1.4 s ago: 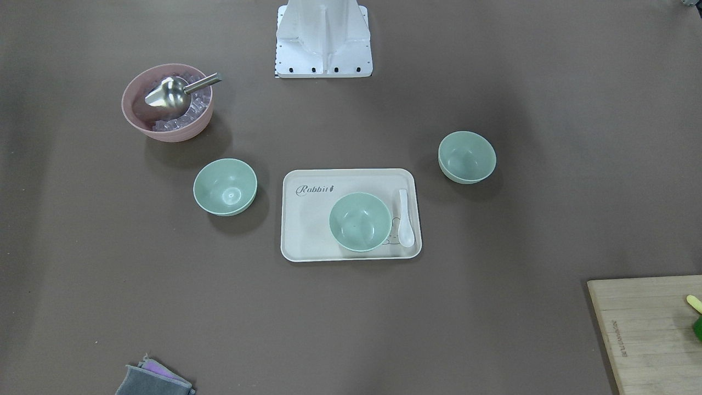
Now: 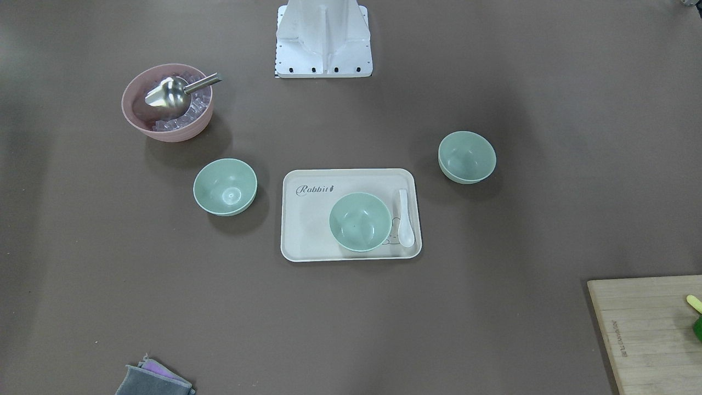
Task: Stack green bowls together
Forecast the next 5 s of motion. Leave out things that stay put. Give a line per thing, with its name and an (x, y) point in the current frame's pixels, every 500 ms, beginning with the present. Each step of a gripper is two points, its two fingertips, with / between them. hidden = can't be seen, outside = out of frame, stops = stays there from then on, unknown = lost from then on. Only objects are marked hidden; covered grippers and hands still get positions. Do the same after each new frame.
robot's left gripper: outside outside outside outside/(700, 168) (693, 167)/(654, 171) (657, 176)/(622, 177) (609, 177)/(574, 182) (549, 166)/(514, 171) (529, 160)/(494, 164) (515, 157)/(481, 160) (509, 159)/(478, 161)
robot's right gripper: outside outside outside outside outside (6, 218)/outside (55, 224)/(4, 234) (96, 234)/(47, 241) (136, 228)/(91, 234) (160, 218)/(116, 227) (164, 217)/(121, 227)

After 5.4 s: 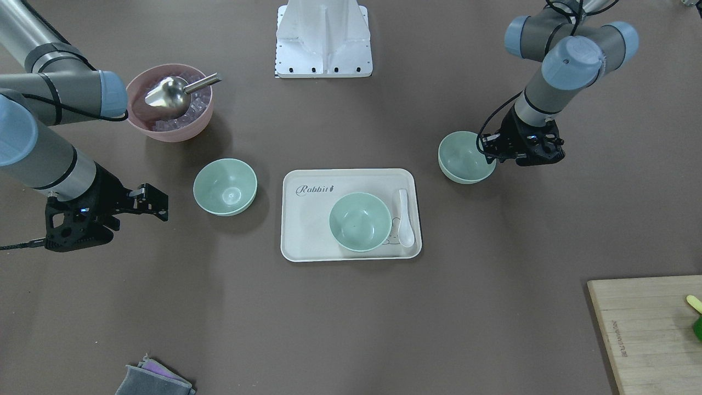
green bowl: (466, 157) (465, 160) (464, 163) (460, 164) (453, 162) (445, 160) (442, 162) (440, 163) (436, 167) (433, 170) (426, 177)
robot's left gripper: (500, 162)/(485, 163) (498, 163)/(488, 164) (492, 164)/(489, 164) (489, 156)/(487, 156) (489, 154)/(487, 154) (475, 156)/(473, 157) (469, 158)/(467, 158) (469, 160)/(467, 160) (470, 161)/(468, 161) (470, 162)/(468, 162) (457, 172)/(455, 172)
robot's right gripper: (167, 218)/(123, 227) (168, 217)/(125, 226) (170, 215)/(126, 224) (169, 215)/(126, 224) (178, 212)/(136, 221) (195, 202)/(154, 213) (214, 193)/(174, 202) (210, 191)/(184, 197) (200, 189)/(199, 189) (198, 186)/(196, 186) (193, 184)/(191, 184)

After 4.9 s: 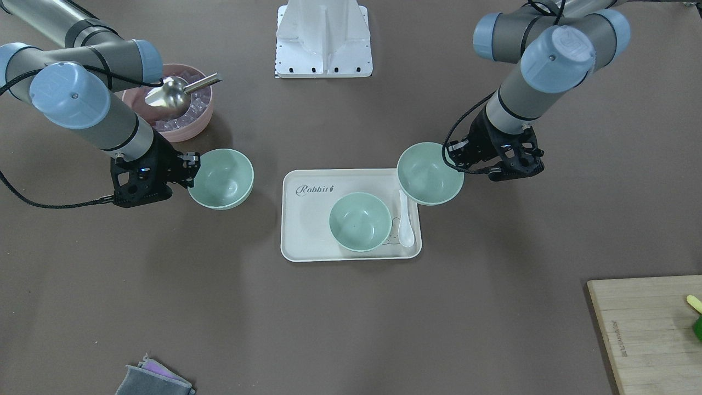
green bowl: (430, 173) (410, 191) (390, 208) (373, 220) (364, 217) (358, 216) (358, 218) stops
robot's left gripper: (460, 169)/(458, 169) (440, 186)/(438, 187) (416, 201)/(414, 202) (403, 213)/(401, 213) (390, 208)/(388, 209) (387, 207)/(385, 207) (387, 211)/(385, 212) stops
robot's right gripper: (193, 185)/(191, 185) (192, 182)/(190, 182) (193, 181)/(192, 182) (196, 181)/(195, 181) (194, 180)/(193, 180) (181, 176)/(179, 176) stops

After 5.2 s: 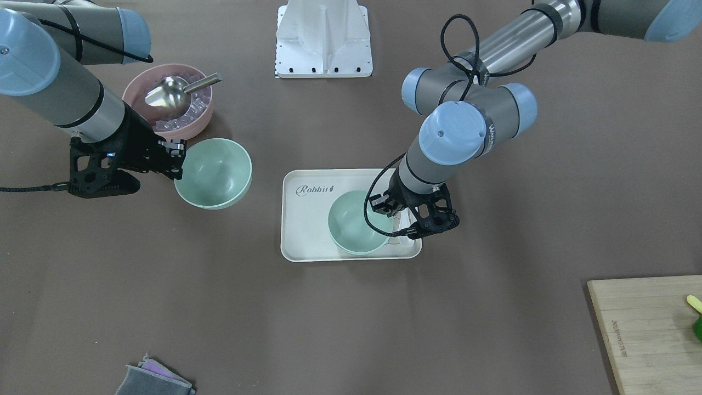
robot's left gripper: (389, 214)/(387, 214) (389, 214)/(387, 215) (389, 214)/(387, 215) (389, 215)/(387, 215) (389, 216)/(387, 216) (389, 216)/(387, 217) (388, 216)/(386, 217) (388, 219)/(386, 219) (387, 220)/(385, 221) (397, 224)/(382, 227) (409, 217)/(372, 225)

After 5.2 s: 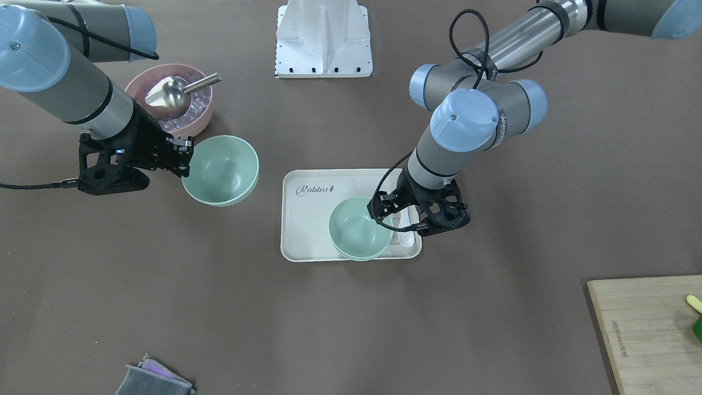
green bowl: (219, 170) (264, 184) (309, 197) (335, 205) (346, 209) (357, 213) (362, 216) (361, 218) stops
robot's left gripper: (415, 213)/(377, 221) (455, 202)/(417, 207) (503, 191)/(463, 192) (517, 189)/(478, 189) stops
robot's right gripper: (188, 173)/(187, 173) (222, 171)/(220, 172) (272, 190)/(270, 190) (315, 216)/(313, 216) (330, 215)/(328, 215) (331, 215)/(329, 215) (331, 214)/(329, 214) (330, 216)/(329, 216) stops

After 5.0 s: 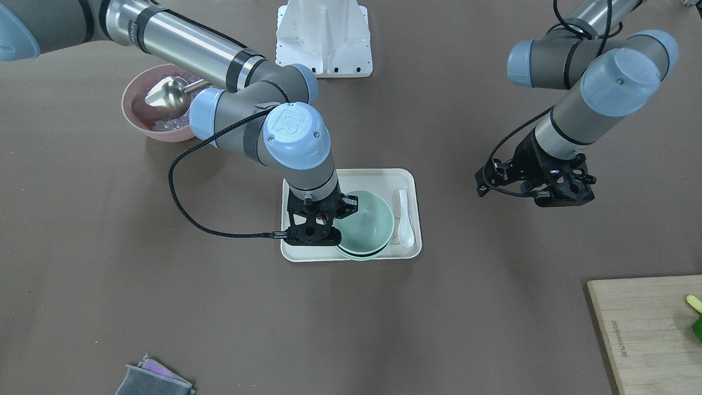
robot's left gripper: (519, 193)/(480, 194) (519, 194)/(480, 195) (519, 194)/(480, 195) (519, 194)/(480, 195) (519, 194)/(480, 195) (519, 194)/(480, 195) (520, 194)/(480, 195) (533, 196)/(492, 197) (602, 191)/(556, 193) (696, 186)/(646, 188) outside
robot's right gripper: (331, 221)/(329, 221) (331, 221)/(330, 221) (331, 221)/(330, 221) (332, 222)/(330, 222) (332, 225)/(330, 225) (333, 225)/(331, 225) (347, 223)/(319, 224) (339, 221)/(296, 224) (247, 229)/(203, 234) (101, 241)/(50, 251) outside

